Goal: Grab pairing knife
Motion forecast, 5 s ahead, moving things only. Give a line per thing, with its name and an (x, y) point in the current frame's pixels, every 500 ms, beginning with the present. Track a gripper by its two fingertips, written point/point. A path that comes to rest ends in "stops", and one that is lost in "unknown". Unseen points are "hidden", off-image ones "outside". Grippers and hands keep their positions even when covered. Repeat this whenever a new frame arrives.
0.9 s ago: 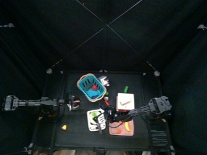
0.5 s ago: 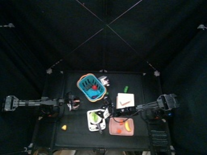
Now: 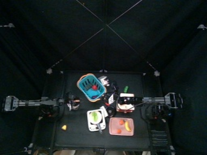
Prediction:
robot's right gripper: (100, 98)/(104, 95) (102, 91)/(105, 88) (105, 94)/(109, 92) (107, 100)/(111, 100) (108, 102)/(111, 101) (111, 100)/(115, 98) (109, 88)/(115, 84) (107, 84)/(112, 80) (106, 84)/(111, 80) (106, 83)/(110, 80) (107, 83)/(110, 81)

